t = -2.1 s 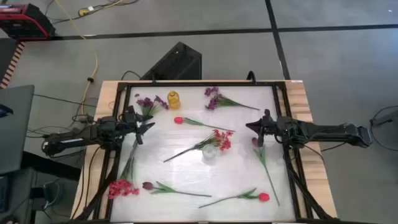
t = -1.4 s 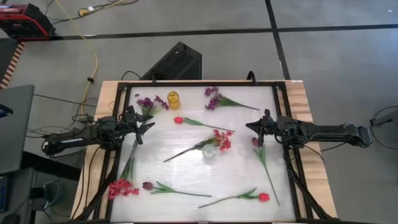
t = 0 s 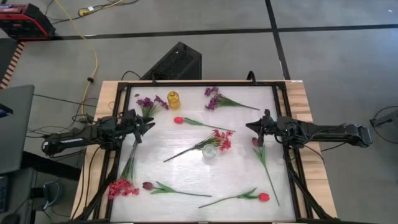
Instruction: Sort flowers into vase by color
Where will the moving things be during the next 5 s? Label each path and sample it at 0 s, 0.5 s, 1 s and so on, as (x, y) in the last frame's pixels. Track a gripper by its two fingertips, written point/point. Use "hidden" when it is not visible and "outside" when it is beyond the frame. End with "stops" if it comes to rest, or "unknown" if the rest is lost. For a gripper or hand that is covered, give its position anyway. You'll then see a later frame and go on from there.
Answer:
purple flower bunch: (224, 101) (224, 101) (224, 101) (224, 101) (224, 101) (224, 101) (222, 94) (199, 62) (185, 58) (177, 63) (168, 67)
robot's left gripper: (154, 119)/(155, 123) (152, 114)/(154, 119) (156, 112)/(158, 117) (155, 94)/(159, 99) (156, 90)/(160, 95) stops
robot's right gripper: (246, 126)/(246, 125) (246, 117)/(246, 116) (244, 109)/(244, 107) (239, 108)/(243, 103) (236, 103)/(239, 98) (234, 108)/(236, 102) (233, 101)/(233, 100) (201, 73)/(201, 72) (180, 72)/(180, 71) (172, 72)/(173, 71) (169, 78)/(169, 77)

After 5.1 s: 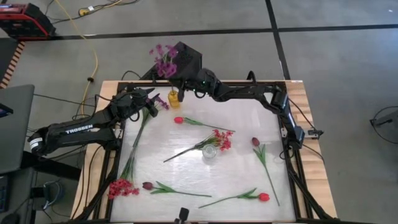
purple flower bunch: (167, 68) (166, 78) stops
purple flower bunch: (149, 112) (149, 112) (149, 112) (149, 112) (149, 112) (147, 106) (153, 105) (172, 111) (175, 96) (178, 93) (178, 86)
robot's left gripper: (155, 89)/(159, 93) (155, 89)/(159, 93) (148, 98)/(153, 101) (146, 113)/(151, 116) (144, 116)/(149, 119) (145, 108)/(146, 108) (152, 121)/(152, 121) (167, 114)/(167, 114) (173, 101)/(173, 101) (174, 100)/(174, 100) (164, 98)/(165, 105)
robot's right gripper: (168, 81)/(169, 79) (171, 90)/(173, 83) (187, 98)/(188, 90) (194, 118)/(194, 110) (200, 116)/(198, 108) (201, 111)/(200, 104) (199, 116)/(197, 108) (194, 112)/(191, 104) (179, 111)/(175, 102) (172, 113)/(169, 106) (176, 101)/(176, 100)

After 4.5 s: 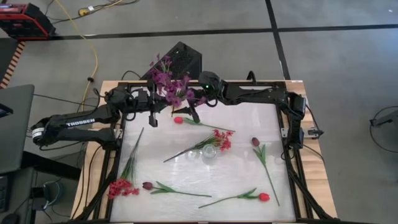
purple flower bunch: (164, 77) (164, 77) (164, 77) (164, 77) (167, 76) (170, 75) (172, 75) (172, 77) stops
purple flower bunch: (178, 93) (178, 86) (177, 80) (176, 73) (177, 74) (178, 74) (179, 75) stops
robot's left gripper: (174, 100)/(174, 100) (164, 98)/(165, 105) (157, 102)/(160, 109) (153, 100)/(157, 106) (153, 100)/(157, 106) (153, 100)/(157, 106) (153, 100)/(157, 106) (153, 100)/(157, 107) (153, 100)/(157, 106) (157, 105)/(160, 111) (166, 109)/(168, 116)
robot's right gripper: (172, 113)/(169, 106) (176, 101)/(176, 100) (175, 90)/(175, 89) (171, 84)/(171, 82) (171, 83)/(172, 82) (172, 86)/(172, 85) (173, 88)/(173, 87) (176, 92)/(177, 87) (196, 99)/(197, 91) (220, 103)/(223, 96) (222, 117)/(227, 109)

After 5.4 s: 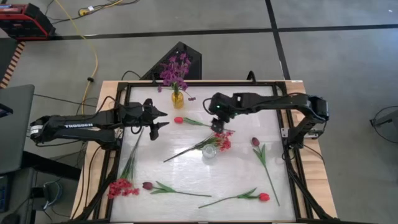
red tulip: (198, 124) (198, 124) (197, 123) (191, 118) (186, 107) (183, 109) (179, 115) (191, 115) (196, 123) (194, 133) (194, 134)
robot's right gripper: (211, 123)/(214, 115) (201, 125)/(204, 118) (204, 128)/(207, 121) (199, 121)/(199, 120) (189, 116)/(189, 116) (184, 115)/(184, 115) (183, 119)/(182, 119) (206, 121)/(206, 121) (203, 123)/(203, 123) (206, 131)/(206, 127) (244, 147)/(248, 142)

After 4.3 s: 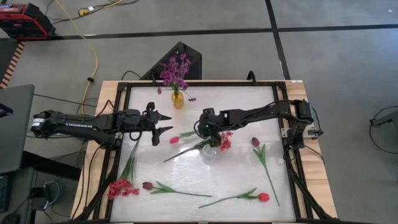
dark purple tulip: (264, 165) (264, 165) (264, 165) (263, 165) (257, 160) (245, 133) (207, 119) (191, 117) (180, 116) stops
robot's left gripper: (171, 119)/(173, 126) (171, 120)/(172, 127) (172, 122)/(172, 130) (172, 122)/(172, 130) (172, 122)/(173, 130) (173, 121)/(173, 129) (180, 124)/(180, 132) (187, 125)/(186, 134) (185, 117)/(186, 125) stops
robot's right gripper: (204, 130)/(204, 129) (234, 135)/(237, 130) (258, 162)/(263, 158) (261, 168)/(267, 164) (261, 163)/(262, 163) (247, 133)/(247, 133) (207, 126)/(207, 126) (184, 124)/(184, 123) (184, 121)/(184, 120) (184, 118)/(184, 118) (184, 117)/(184, 117)

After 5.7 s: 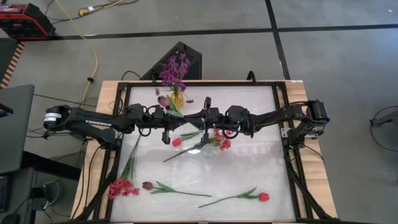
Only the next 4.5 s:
dark purple tulip: (175, 112) (168, 112) (149, 94) (148, 81) (159, 77) (157, 76) (165, 79) (171, 82) (167, 86) (166, 89)
robot's left gripper: (189, 119)/(189, 120) (177, 118)/(177, 118) (156, 94)/(156, 94) (156, 84)/(156, 84) (166, 83)/(166, 83) (164, 80)/(164, 80) (169, 82)/(169, 82) (173, 89)/(174, 89) (170, 87)/(172, 90) (160, 93)/(164, 97)
robot's right gripper: (184, 119)/(184, 117) (196, 128)/(196, 119) (199, 132)/(200, 122) (201, 128)/(202, 119) stops

